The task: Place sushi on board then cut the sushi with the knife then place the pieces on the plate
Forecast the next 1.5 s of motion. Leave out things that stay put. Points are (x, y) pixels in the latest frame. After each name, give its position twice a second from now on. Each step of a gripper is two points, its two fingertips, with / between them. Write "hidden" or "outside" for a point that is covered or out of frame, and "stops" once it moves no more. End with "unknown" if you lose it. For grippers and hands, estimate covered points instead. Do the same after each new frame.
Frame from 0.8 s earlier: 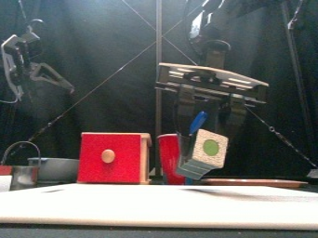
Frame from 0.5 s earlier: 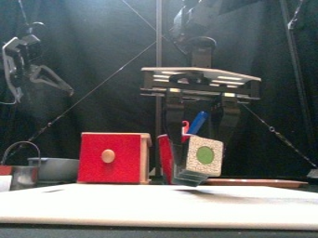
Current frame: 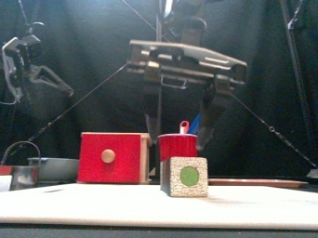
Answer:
left gripper: (71, 96)/(73, 93) (73, 92)/(75, 89) (76, 88)/(77, 85) (77, 85)/(79, 82)
right gripper: (154, 144)/(200, 151) (170, 139)/(201, 144) (185, 134)/(202, 137) (197, 130)/(203, 132)

